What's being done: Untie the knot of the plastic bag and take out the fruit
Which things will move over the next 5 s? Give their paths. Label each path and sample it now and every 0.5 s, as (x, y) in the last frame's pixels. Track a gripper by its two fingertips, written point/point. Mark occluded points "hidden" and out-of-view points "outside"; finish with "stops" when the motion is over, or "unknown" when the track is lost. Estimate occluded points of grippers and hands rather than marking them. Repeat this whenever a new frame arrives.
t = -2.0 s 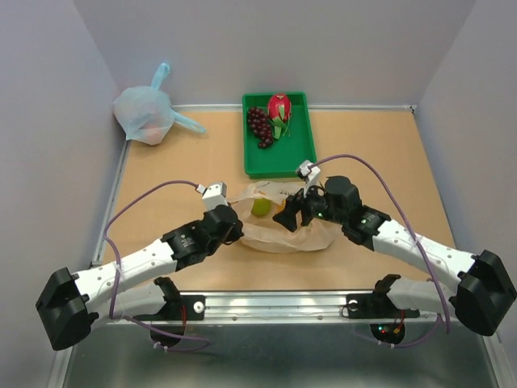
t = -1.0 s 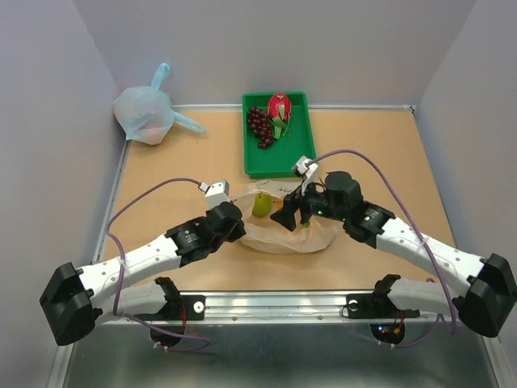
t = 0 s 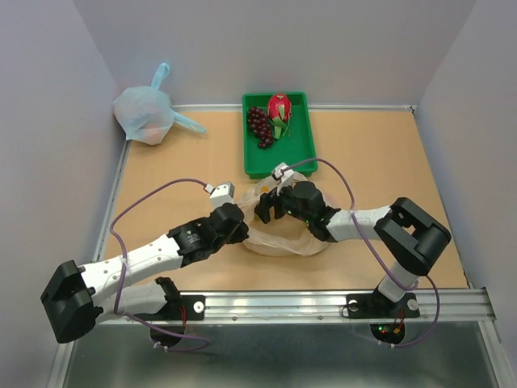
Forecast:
yellow-green pear: hidden hidden hidden (280, 208) (280, 174) (296, 142) (290, 144) stops
robot's left gripper: (247, 227)/(247, 227) (252, 229)/(252, 229) (247, 228)/(247, 228) (248, 228)/(248, 228) (251, 234)/(251, 234) (251, 238)/(251, 238) (250, 240)/(250, 240) (248, 239)/(248, 239) (248, 235)/(248, 235) stops
robot's right gripper: (252, 206)/(267, 194) (249, 204)/(259, 195) (263, 211)/(269, 205) (277, 207)/(284, 200) (275, 160)/(285, 154) (292, 128)/(302, 126) (283, 127)/(302, 124) (290, 112)/(315, 106) (272, 203)/(288, 189) (272, 231)/(288, 216) (284, 205)/(304, 196)

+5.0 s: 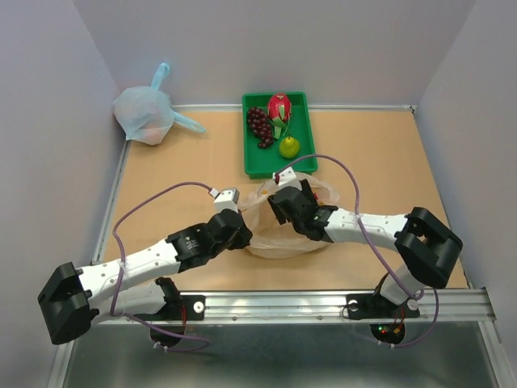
dark purple fruit: hidden hidden hidden (286, 202) (275, 163) (269, 151) (257, 150) stops
green starfruit: hidden hidden hidden hidden (316, 223) (315, 224) (315, 224) (314, 225) hidden (284, 226) (288, 230)
round red fruit: (317, 199) hidden hidden hidden (317, 202) (317, 203) (316, 204) (316, 204) hidden (288, 210) (291, 213)
robot's left gripper: (250, 233)/(250, 233) (249, 237)/(249, 237) (249, 239)/(249, 239) (251, 238)/(251, 238) (254, 244)/(254, 244) (253, 249)/(253, 249) (253, 249)/(253, 249) (248, 243)/(248, 243) (247, 223)/(247, 223) (233, 202)/(233, 202) (245, 238)/(245, 238)
robot's right gripper: (284, 205)/(304, 196) (287, 190)/(307, 186) (294, 193)/(294, 193) (283, 194)/(283, 194) (273, 147)/(273, 147) (272, 124)/(272, 124) (256, 128)/(271, 121) (265, 144)/(284, 130) (284, 225)/(300, 215) (299, 220)/(319, 217) (305, 242)/(322, 241)

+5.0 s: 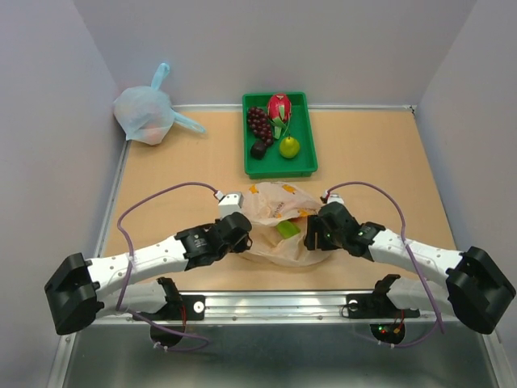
translucent peach plastic bag: (284, 224) (286, 224) (291, 225) (291, 224) (292, 225) (295, 227) (299, 230) stops
green starfruit: (288, 230) (290, 228) (292, 227) (292, 226) (292, 226) hidden (288, 215) (288, 200) hidden (277, 149) (275, 152)
round red fruit: (291, 213) (293, 209) (296, 207) (295, 207) hidden hidden (312, 226) (313, 224) stops
robot's left gripper: (246, 238)/(246, 238) (254, 241)/(254, 241) (256, 243)/(256, 243) (254, 243)/(254, 243) (255, 243)/(255, 243) (255, 243)/(255, 243) (255, 244)/(255, 244) (256, 247)/(256, 247) stops
robot's right gripper: (305, 242)/(322, 241) (295, 230)/(313, 225) (294, 213)/(312, 206) (287, 224)/(303, 213) (285, 234)/(300, 222) (290, 234)/(302, 225) (283, 229)/(293, 218) (280, 196)/(293, 187) (270, 144)/(285, 140) (265, 142)/(287, 137) (275, 145)/(300, 136)

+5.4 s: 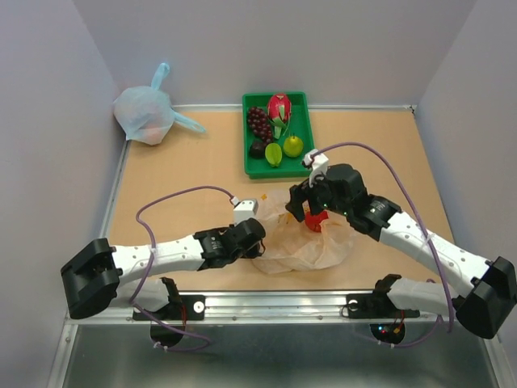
round red fruit: (316, 220) (320, 225) (321, 225) hidden hidden hidden hidden (288, 230) (273, 173) (267, 160) (262, 160)
robot's left gripper: (258, 246)/(258, 246) (262, 242)/(262, 242) (266, 240)/(266, 240) (266, 239)/(266, 239) (269, 243)/(269, 243) (272, 245)/(272, 245) (269, 245)/(269, 245) (262, 244)/(262, 244) (258, 256)/(258, 256) stops
robot's right gripper: (286, 205)/(305, 191) (288, 223)/(305, 207) (281, 239)/(293, 221) (293, 233)/(310, 220) (311, 213)/(336, 206) (318, 216)/(340, 212) (309, 217)/(330, 212) (281, 238)/(294, 223) (265, 168)/(285, 157) (260, 160)/(278, 154) (253, 157)/(275, 150)

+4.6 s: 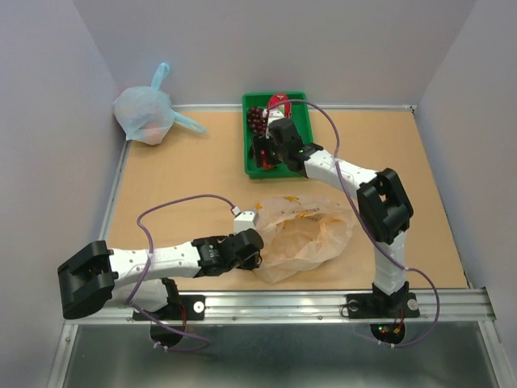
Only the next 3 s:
translucent peach plastic bag: (302, 237) (305, 236) (327, 227) (343, 221) (340, 221) stops
robot's left gripper: (257, 258)/(257, 258) (259, 256)/(259, 256) (286, 238)/(286, 238) (292, 226)/(317, 236) (261, 192)/(290, 198) (159, 197)/(189, 186) (119, 212)/(138, 195)
robot's right gripper: (257, 157)/(275, 151) (253, 154)/(276, 147) (298, 127)/(328, 123) (376, 158)/(407, 161) (395, 174)/(427, 180) (397, 187)/(428, 193) (400, 190)/(431, 195)

